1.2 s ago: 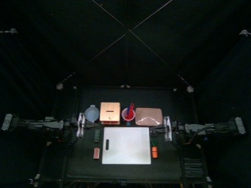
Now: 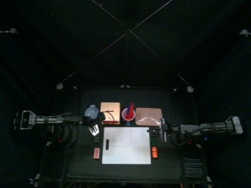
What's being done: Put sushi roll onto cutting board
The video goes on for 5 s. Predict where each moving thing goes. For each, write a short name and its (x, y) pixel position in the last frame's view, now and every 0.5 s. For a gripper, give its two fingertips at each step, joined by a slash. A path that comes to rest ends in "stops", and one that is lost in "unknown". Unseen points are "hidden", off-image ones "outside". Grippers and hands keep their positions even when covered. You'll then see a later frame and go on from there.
dark green sushi roll: (97, 136) (97, 136) (97, 136) (97, 136) (97, 136) (99, 136) (110, 137) (124, 144) stops
robot's left gripper: (104, 129)/(104, 129) (96, 128)/(97, 129) (92, 130)/(100, 133) (94, 133)/(102, 135) (94, 134)/(101, 136) (96, 133)/(102, 136) (109, 134)/(116, 137) (122, 142)/(128, 144) (122, 143)/(130, 145) (123, 139)/(131, 143) (119, 129)/(125, 136)

